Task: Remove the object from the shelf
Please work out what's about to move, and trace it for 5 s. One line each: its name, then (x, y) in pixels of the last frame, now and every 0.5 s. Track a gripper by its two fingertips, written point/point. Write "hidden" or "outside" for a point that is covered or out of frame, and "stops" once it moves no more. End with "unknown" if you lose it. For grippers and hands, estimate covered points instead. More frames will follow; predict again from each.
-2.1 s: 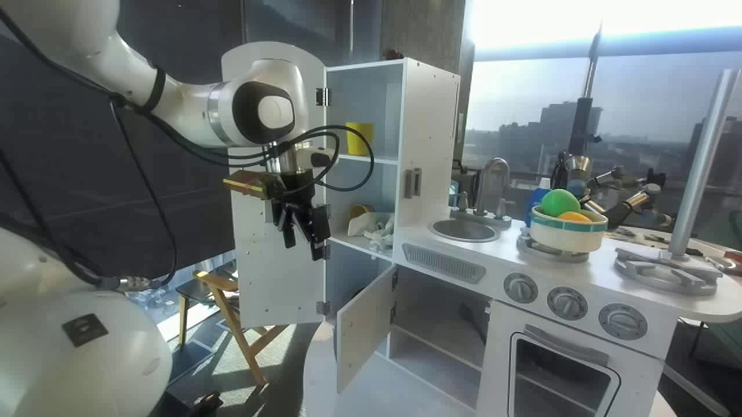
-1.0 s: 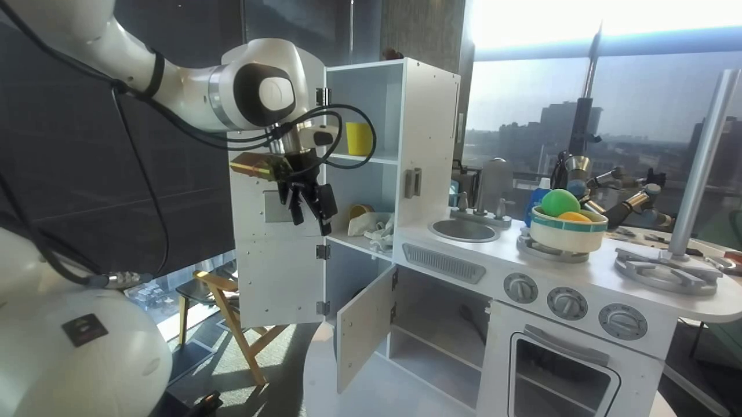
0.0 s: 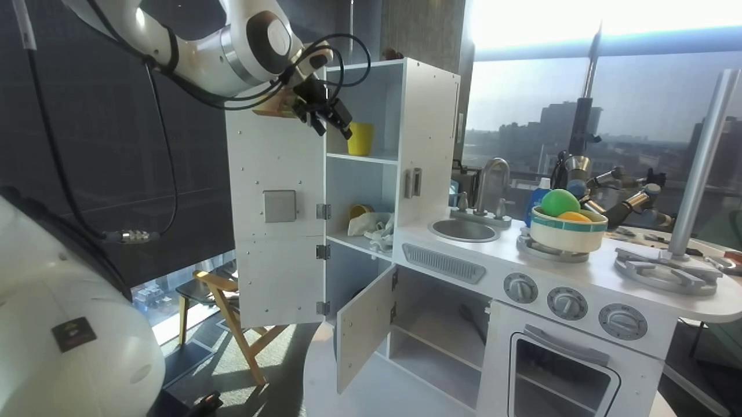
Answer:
yellow cup: (359, 139) (359, 139) (359, 139) (359, 139) (355, 136) (356, 142) (361, 170) (374, 181) (396, 172) (416, 173) (436, 187)
gripper: (349, 137)/(324, 134) (354, 130)/(329, 128) (366, 135)/(343, 133) (369, 136)/(351, 135) (363, 133)/(345, 131) (366, 137)/(348, 135) (373, 144)/(356, 142) (381, 187)/(365, 179) (399, 167)/(382, 163) (424, 167)/(407, 165) (442, 184)/(425, 181)

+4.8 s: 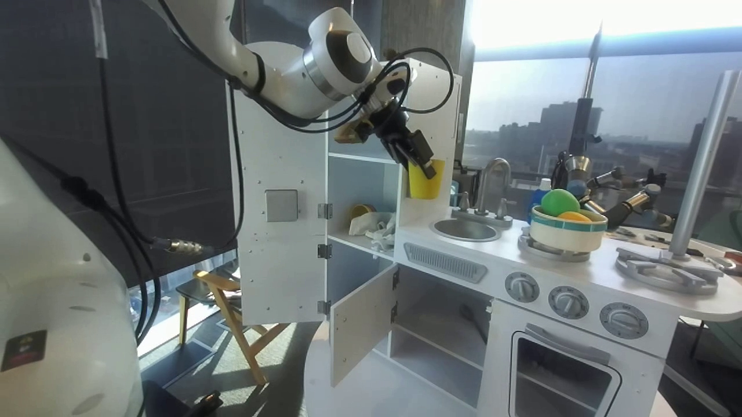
yellow cup: (425, 178) (448, 195) (455, 201) (459, 213) (460, 221) (461, 228) stops
gripper: (433, 176)/(416, 174) (456, 196)/(438, 191) (461, 196)/(443, 191) (466, 215)/(449, 208) (468, 224)/(446, 215) (476, 215)/(454, 206) (488, 199)/(466, 189) (490, 205)/(468, 196) (527, 201)/(506, 194) (561, 189)/(538, 184) (569, 197)/(546, 191)

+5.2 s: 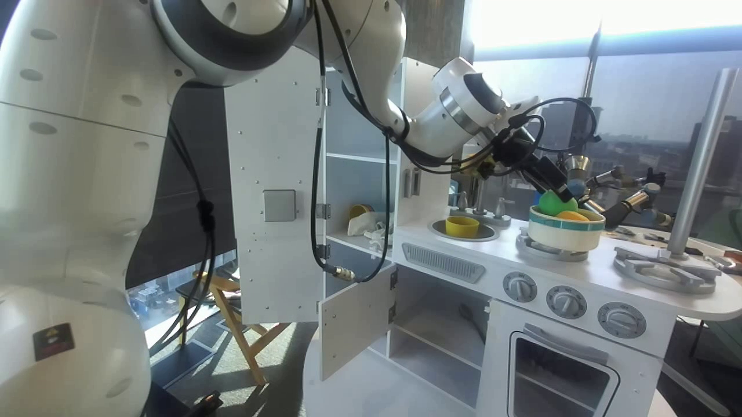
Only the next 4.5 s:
green ball: (558, 206) (561, 205) (573, 186) (524, 182) (482, 181) (480, 198) (468, 203) (462, 213) (461, 227) (461, 227)
gripper: (570, 199)/(547, 192) (572, 203)/(561, 200) (580, 183)/(575, 182) (533, 156)/(528, 155) (485, 181)/(481, 178) (487, 199)/(483, 196) (473, 202)/(469, 199) (472, 209)/(463, 203) (484, 207)/(464, 194) (498, 207)/(478, 193)

